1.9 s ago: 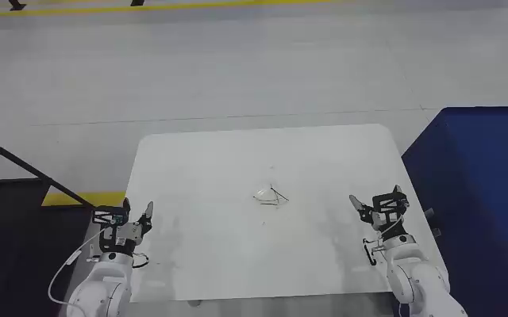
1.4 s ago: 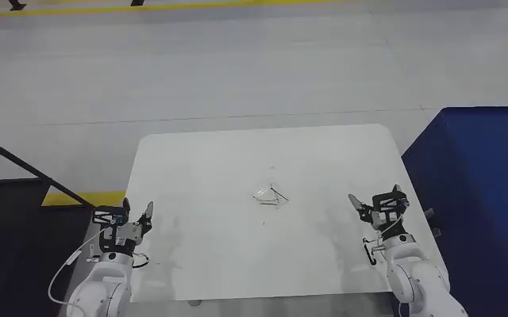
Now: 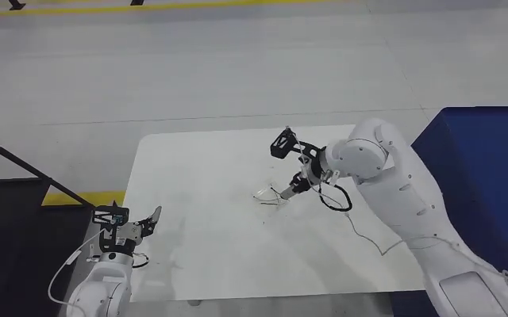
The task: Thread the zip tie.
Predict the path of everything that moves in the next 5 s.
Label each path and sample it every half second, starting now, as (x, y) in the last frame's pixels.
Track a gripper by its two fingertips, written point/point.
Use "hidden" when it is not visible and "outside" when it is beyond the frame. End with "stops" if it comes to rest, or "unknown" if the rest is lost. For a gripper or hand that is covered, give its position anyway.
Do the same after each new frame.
robot's right gripper: (282, 199)/(305, 164) (275, 197)/(294, 164) (266, 207)/(286, 186) (261, 203)/(276, 191) (252, 204)/(281, 181) (260, 206)/(282, 185) (270, 205)/(281, 190) (263, 205)/(274, 191) (263, 205)/(274, 191) (262, 206)/(274, 190) (261, 207)/(280, 171)

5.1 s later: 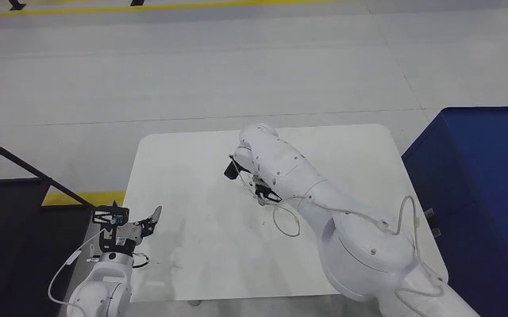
black zip tie: hidden hidden hidden hidden hidden (277, 190) (270, 184) (258, 176) (250, 189) (235, 205) (232, 211)
robot's left gripper: (114, 202)/(164, 207) (114, 202)/(164, 207) (114, 202)/(164, 207) (114, 202)/(164, 207) (114, 202)/(164, 207) (114, 202)/(164, 207) (114, 202)/(164, 207) (114, 202)/(164, 207) (114, 202)/(164, 207) (149, 222)/(184, 241) (149, 211)/(182, 237)
robot's right gripper: (261, 206)/(279, 172) (261, 198)/(274, 181) (266, 204)/(278, 189) (271, 204)/(284, 190) (281, 200)/(285, 196) (275, 193)/(275, 193) (273, 187)/(273, 187) (263, 176)/(263, 176) (252, 191)/(252, 190) (232, 209)/(232, 208) (230, 217)/(230, 217)

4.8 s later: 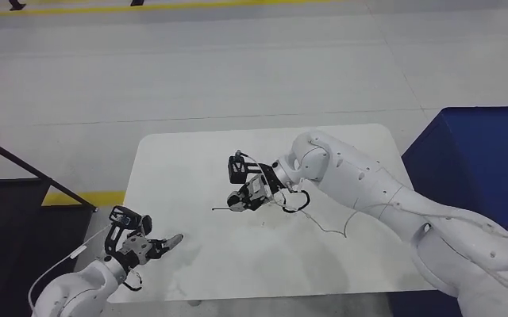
black zip tie: (231, 209) (233, 213) (225, 233) (222, 240) (219, 247) (217, 244) (194, 227) (185, 224) (184, 243) (218, 268) (227, 266)
robot's left gripper: (149, 218)/(185, 238) (160, 224)/(193, 258) (191, 232)/(220, 272) (200, 236)/(215, 254) (209, 248)/(212, 253) (207, 251)/(208, 252) (183, 236)/(184, 237) (179, 238)/(179, 239) (174, 259)/(175, 259) (205, 278)/(205, 278) (216, 270)/(216, 270)
robot's right gripper: (231, 211)/(231, 211) (232, 215)/(232, 215) (226, 236)/(226, 235) (225, 243)/(225, 242) (221, 250)/(221, 250) (226, 257)/(219, 237) (230, 258)/(212, 220) (233, 252)/(213, 218) (281, 183)/(244, 225) (232, 212)/(228, 245) (220, 257)/(222, 267)

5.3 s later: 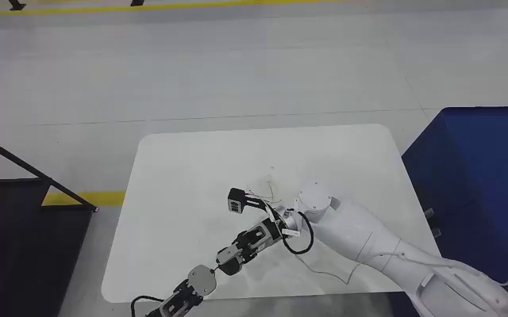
black zip tie: (227, 262) (226, 263) (226, 264) (227, 257) (228, 248) (228, 253) (217, 272) (211, 298) (240, 269) (255, 220) (246, 252)
robot's left gripper: (215, 270)/(215, 270) (213, 271)/(214, 271) (216, 273)/(216, 273) (208, 271)/(213, 269) (176, 267)/(217, 273) (194, 237)/(223, 291) stops
robot's right gripper: (218, 262)/(220, 268) (217, 264)/(218, 268) (216, 271)/(216, 271) (218, 262)/(218, 262) (222, 253)/(222, 254) (225, 248)/(225, 248) (215, 292)/(215, 292) (190, 299)/(190, 298) outside (237, 208)/(236, 209) (236, 250)/(235, 249)

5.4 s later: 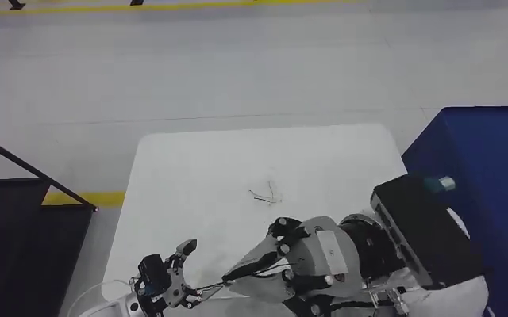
black zip tie: (240, 277) (253, 261) (248, 262) (344, 162) (373, 158) (362, 166) (351, 173) (371, 168) (398, 163) stops
robot's left gripper: (195, 238)/(224, 292) (195, 238)/(224, 292) (195, 238)/(224, 292) (195, 238)/(224, 292) (195, 238)/(224, 292) (195, 238)/(224, 292) (195, 238)/(224, 292) (198, 229)/(229, 285) (266, 168)/(301, 222) (270, 168)/(302, 222) (259, 149)/(278, 190)
robot's right gripper: (225, 286)/(224, 284) (242, 258)/(241, 257) (235, 259)/(234, 259) (339, 155)/(338, 156) (369, 153)/(368, 153) (368, 154)/(367, 154) (347, 167)/(347, 167) (351, 165)/(350, 165) (395, 158)/(394, 158) stops

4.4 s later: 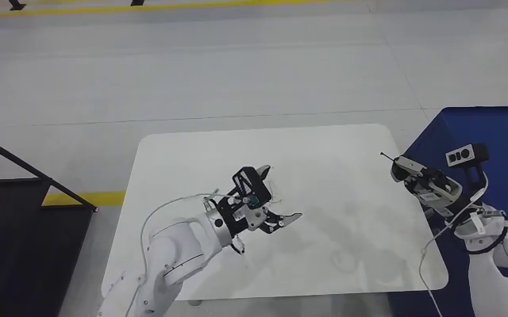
robot's left gripper: (268, 166)/(304, 220) (264, 146)/(282, 188) (260, 160)/(271, 205) (267, 173)/(270, 197) (262, 183)/(263, 201) (261, 187)/(262, 203) (264, 192)/(264, 203) (267, 196)/(267, 196) (265, 193)/(265, 196) (265, 195)/(265, 198) (265, 198)/(265, 199)

